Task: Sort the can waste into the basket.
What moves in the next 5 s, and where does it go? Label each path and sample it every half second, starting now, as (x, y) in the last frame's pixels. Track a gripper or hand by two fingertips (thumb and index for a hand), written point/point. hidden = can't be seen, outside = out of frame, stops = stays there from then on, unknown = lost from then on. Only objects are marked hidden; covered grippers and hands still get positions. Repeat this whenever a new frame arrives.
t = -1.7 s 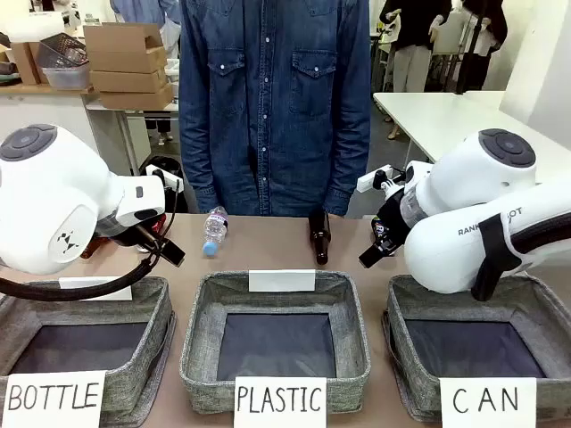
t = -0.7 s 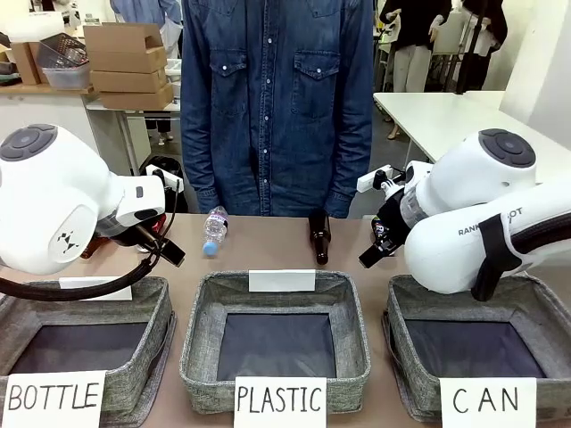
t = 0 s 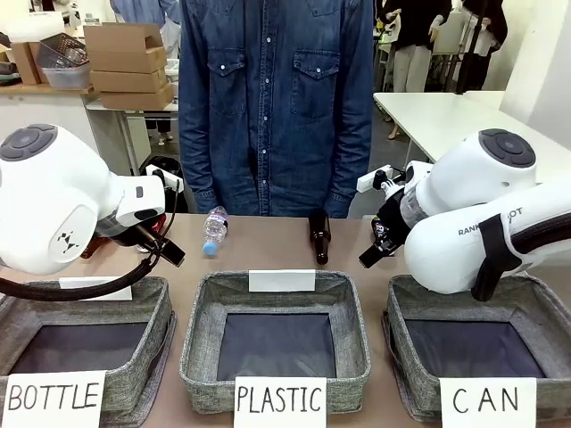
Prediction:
small plastic bottle with blue cap: (215, 231) (215, 231) (215, 231) (215, 231) (215, 231) (215, 231) (215, 231) (216, 233) (222, 214) (238, 160) (254, 107)
hand on the left: outside outside outside outside outside (219, 226)/(211, 240) (221, 197)/(214, 211) (226, 211)/(213, 224) (232, 204)/(222, 221) (239, 146)/(249, 176) (245, 88)/(277, 130)
robot's left gripper: (179, 263)/(149, 244) (164, 238)/(131, 219) (155, 188)/(120, 169) (101, 140)/(103, 146) (1, 53)/(50, 110) (54, 88)/(77, 139) (29, 71)/(63, 126) (79, 115)/(90, 163) outside (23, 105)/(44, 161) outside/(0, 156)
robot's right gripper: (391, 242)/(363, 262) (410, 222)/(377, 237) (446, 178)/(407, 192) (463, 174)/(439, 158) (510, 157)/(515, 97) (510, 159)/(514, 99) (515, 161)/(519, 101) stops

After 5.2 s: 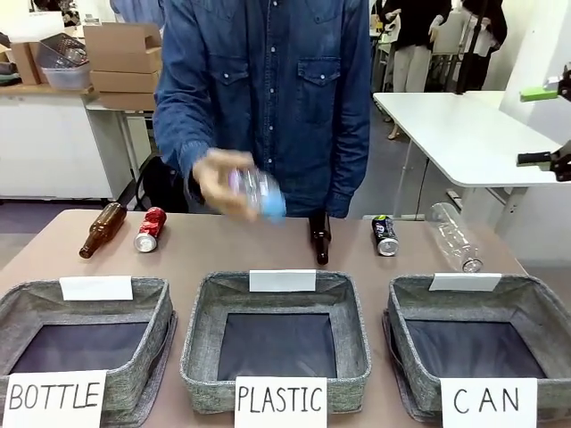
small plastic bottle with blue cap: (252, 190) (254, 342) (247, 345) stops
dark brown glass bottle: (319, 235) (319, 235) (319, 235) (319, 235) (319, 235) (319, 235) (319, 235) (319, 235) (319, 235) (310, 203) (274, 74)
red soda can: (150, 229) (150, 229) (150, 229) (150, 229) (150, 229) (150, 229) (150, 229) (150, 229) (150, 229) (148, 224) (132, 200)
hand on the left: (252, 160)/(256, 215) (277, 340)/(262, 355) (277, 335)/(265, 347) (247, 216)/(247, 229) (212, 221)/(207, 235) (205, 230)/(198, 244) (207, 230)/(200, 244) (218, 229)/(211, 244) (225, 226)/(219, 242) (225, 226)/(219, 242) (229, 204)/(225, 222)
hand on the right: outside (325, 228)/(330, 243) (325, 228)/(331, 243) outside (305, 227)/(310, 243) (302, 226)/(307, 241) (302, 226)/(308, 241) (314, 218)/(320, 233) (327, 202)/(335, 212) (302, 192)/(311, 203) (289, 66)/(256, 78)
robot's left gripper: outside (14, 116)/(34, 171) outside (10, 114)/(30, 169) (105, 163)/(88, 199) (158, 203)/(130, 225) (163, 216)/(132, 228) (169, 232)/(145, 238) (157, 238)/(150, 239) (160, 236)/(147, 238) (152, 200)/(138, 203)

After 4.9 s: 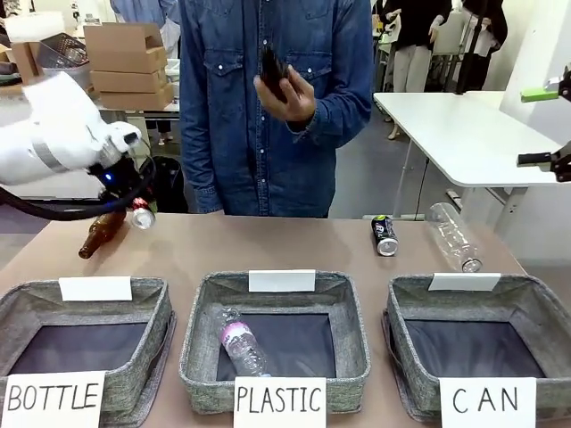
dark brown glass bottle: (275, 76) (272, 67) (246, 93) (187, 170) (127, 248) (87, 314) (81, 342) stops
red soda can: (142, 205) (91, 177) (61, 160) hidden hidden hidden hidden hidden hidden (140, 103) (319, 200)
hand on the left: (225, 226)/(219, 242) (246, 120)/(253, 144) (238, 87)/(246, 116) (188, 163)/(178, 192) (137, 239)/(110, 267) (104, 306)/(68, 336) (142, 286)/(121, 311) (228, 195)/(226, 205) (211, 226)/(203, 243) (203, 229)/(196, 244) outside
hand on the right: (289, 67)/(256, 78) (287, 62)/(254, 75) (291, 81)/(263, 94) (303, 135)/(288, 147) (316, 188)/(313, 201) (322, 219)/(328, 231) (319, 221)/(326, 233) (315, 229)/(321, 244) (310, 226)/(316, 241) (303, 227)/(310, 243) (314, 220)/(321, 230)
robot's left gripper: (155, 212)/(142, 215) (113, 156)/(102, 161) (51, 196)/(61, 198) (66, 183)/(70, 186) outside outside outside outside outside (162, 124)/(167, 125) (378, 225)/(378, 215)
robot's right gripper: (516, 159)/(520, 99) (515, 159)/(520, 99) (515, 159)/(520, 99) (515, 159)/(519, 99) (515, 159)/(519, 99) (515, 159)/(519, 99) (515, 159)/(519, 99) (515, 159)/(519, 99) (515, 159)/(519, 99) (515, 160)/(519, 99) outside

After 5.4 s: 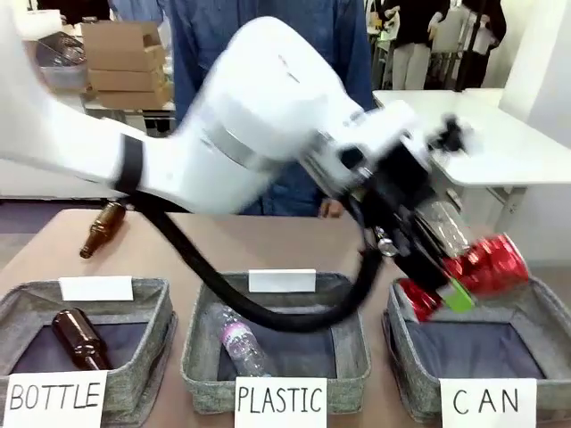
small plastic bottle with blue cap: (244, 345) (244, 345) (244, 345) (244, 345) (244, 345) (244, 345) (244, 345) (244, 345) (242, 345) (234, 345) (226, 345)
red soda can: (463, 277) (480, 285) (469, 322) (461, 350) (467, 342) stops
large clear plastic bottle: (453, 236) (453, 236) (436, 196) (400, 148) (308, 86) (299, 76) (298, 83) (298, 130) (278, 333) (281, 336) (283, 339)
hand on the right: (322, 215)/(330, 220) (433, 223)/(455, 234) (425, 182)/(445, 201) (399, 135)/(407, 162) (317, 77)/(283, 106) (309, 65)/(277, 96) (311, 71)/(278, 99) (328, 114)/(279, 119) (281, 320)/(307, 347) (298, 273)/(315, 293) (314, 226)/(323, 238)
robot's left gripper: (466, 306)/(465, 290) (483, 313)/(482, 293) (477, 315)/(478, 292) (475, 320)/(476, 284) (467, 310)/(467, 267) (363, 290)/(369, 260) (147, 203)/(164, 206) outside outside stops
robot's right gripper: outside outside outside outside outside outside (567, 192)/outside (477, 173)/(498, 106) (465, 167)/(486, 101) stops

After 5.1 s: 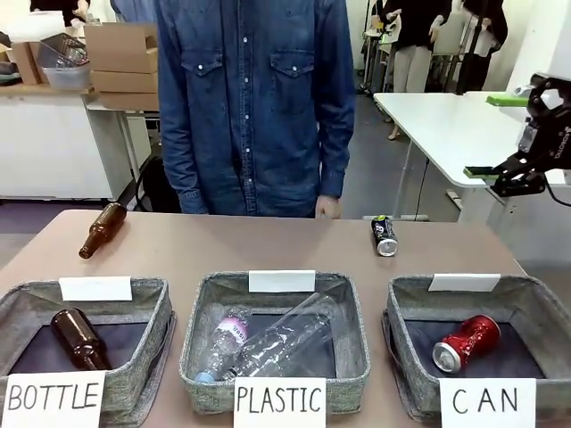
amber brown glass bottle: (103, 229) (103, 229) (103, 229) (103, 229) (162, 175) (220, 120) (246, 91) (196, 138) (63, 306) (49, 349) (46, 349)
hand on the left: outside outside (202, 227)/(194, 243) (150, 194)/(137, 206) (184, 152)/(190, 160) (218, 110)/(243, 115) (231, 88)/(268, 94) (190, 129)/(213, 146) (80, 284)/(54, 314) (64, 327)/(65, 351) (86, 283)/(84, 309)
hand on the right: (318, 217)/(325, 227) (308, 222)/(314, 236) (306, 226)/(312, 242) (314, 230)/(320, 245) (317, 231)/(323, 246) (320, 231)/(326, 246) (321, 232)/(327, 246) outside (320, 230)/(327, 245) (316, 225)/(323, 241) (315, 226)/(321, 241)
robot's right gripper: (468, 169)/(489, 102) (426, 202)/(413, 155) (454, 219)/(414, 198) (468, 219)/(426, 197) (440, 230)/(402, 221) (404, 236)/(372, 230) (397, 250)/(365, 243) (391, 248)/(370, 243) (394, 246)/(377, 243) stops

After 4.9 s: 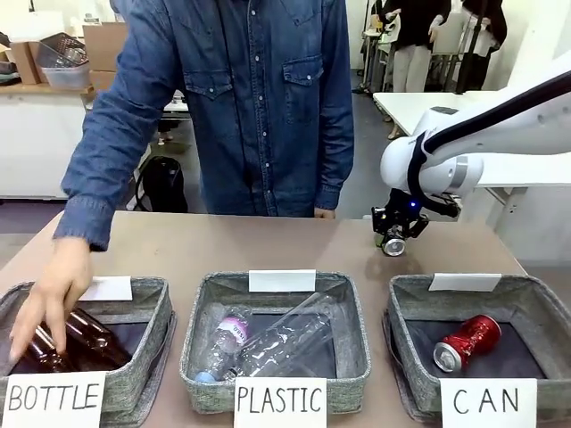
red soda can: (467, 342) (467, 342) (467, 342) (467, 342) (467, 342) (467, 342) (472, 345) (492, 357) stops
black Pepsi can: (392, 235) (401, 217) (458, 195) (471, 227) (480, 240) (494, 248) (484, 269) (444, 352) stops
hand on the left: (68, 315)/(61, 351) (161, 155)/(176, 140) (220, 211)/(218, 220) (203, 225)/(197, 240) (199, 228)/(193, 243) (209, 228)/(203, 244) (220, 229)/(213, 244) stops
robot's left gripper: outside outside outside outside outside (30, 184)/(44, 221) (15, 174)/(31, 212) stops
robot's right gripper: (394, 246)/(379, 243) (406, 224)/(390, 220) (466, 203)/(450, 200) (471, 242)/(459, 242) (477, 255)/(472, 256) (493, 263)/(493, 265) (494, 259)/(495, 261) (495, 258)/(495, 260) (473, 240)/(463, 220) (443, 198)/(428, 150) (447, 208)/(430, 164)

